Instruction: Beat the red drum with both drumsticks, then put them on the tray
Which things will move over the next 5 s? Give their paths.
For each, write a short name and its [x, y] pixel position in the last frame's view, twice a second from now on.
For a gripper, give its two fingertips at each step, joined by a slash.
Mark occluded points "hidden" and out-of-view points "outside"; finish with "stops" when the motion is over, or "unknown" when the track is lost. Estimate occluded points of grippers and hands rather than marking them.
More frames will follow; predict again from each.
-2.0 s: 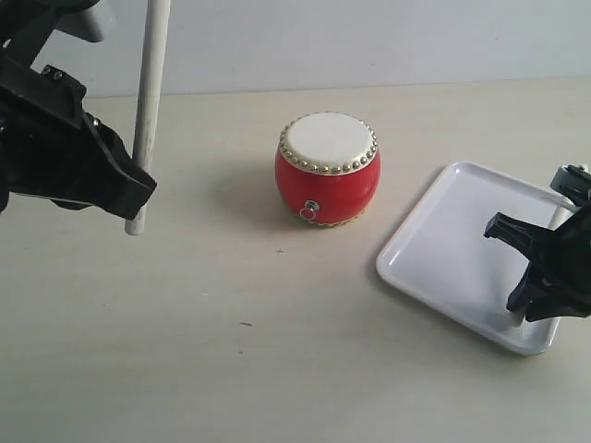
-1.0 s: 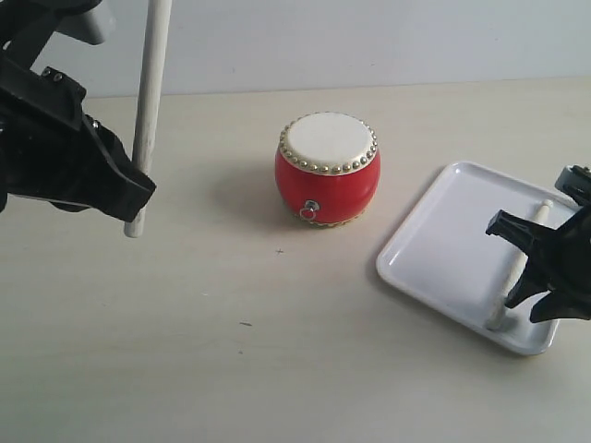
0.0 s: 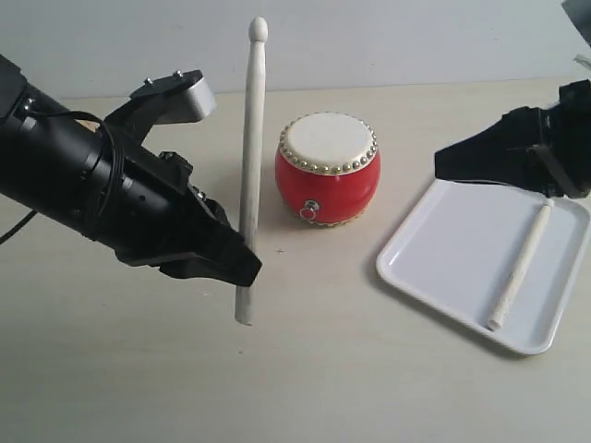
white wooden drumstick: [251, 173] [270, 179] [272, 177] [269, 170] [269, 162] [269, 160] [270, 162] [272, 154] [288, 155] [366, 160] [445, 184]
robot's left gripper: [243, 270]/[257, 276] [272, 284]/[285, 291] [273, 284]/[285, 292] [273, 280]/[285, 288] [277, 268]/[290, 276] [277, 267]/[290, 274] [278, 268]/[290, 275] [280, 260]/[292, 268] [267, 242]/[312, 271] [224, 208]/[267, 236] [172, 169]/[172, 170]
robot's right gripper: [429, 168]/[448, 171] [345, 197]/[379, 187] [280, 198]/[317, 184] [263, 197]/[298, 183] [253, 194]/[286, 183] [230, 202]/[266, 187] [238, 183]/[250, 181] [239, 175]/[250, 173] [254, 171]/[267, 172] [322, 149]/[334, 154] [442, 193]/[455, 201]

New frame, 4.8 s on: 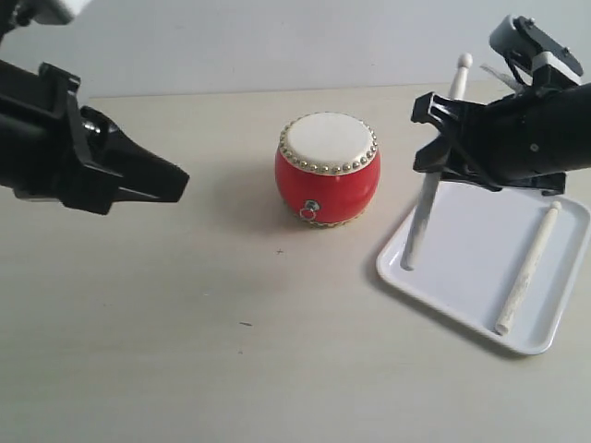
white wooden drumstick: [436, 163] [460, 214] [476, 246] [482, 249] [468, 244] [428, 227] [421, 222] stops
robot's left gripper: [185, 188]/[188, 190] [164, 162]/[164, 162] [160, 175]/[160, 176] stops
robot's right gripper: [414, 165]/[427, 172] [451, 224]/[464, 233] [491, 228]/[504, 238] [491, 250]/[504, 260] [489, 243]/[512, 258] [463, 234]/[485, 250] [456, 209]/[478, 224] [420, 211]/[452, 234] [411, 222]/[440, 248] [407, 222]/[434, 249] [406, 219]/[432, 248]

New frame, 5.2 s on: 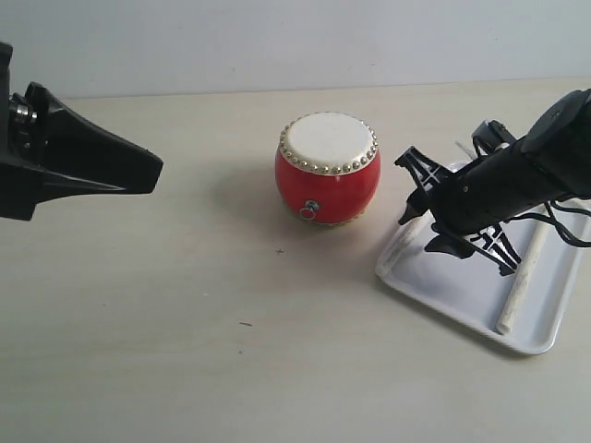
white wooden drumstick: [417, 221] [418, 221] [418, 221] [443, 209] [488, 204] [501, 231] [501, 238] [492, 240] [465, 240] [443, 229] [427, 222]
robot's left gripper: [161, 178]/[161, 178] [161, 178]/[161, 178] [161, 176]/[161, 177] [161, 175]/[161, 175] [161, 175]/[161, 175] [161, 171]/[161, 171] [161, 171]/[161, 171] [161, 170]/[162, 171] [162, 168]/[162, 168] [28, 109]/[29, 109] outside
robot's right gripper: [401, 221]/[428, 249] [395, 218]/[422, 245] [397, 230]/[416, 251] [404, 221]/[414, 232] [474, 227]/[487, 238] [480, 244]/[493, 255] [481, 250]/[495, 261] [481, 256]/[498, 269] [483, 230]/[504, 243] outside outside

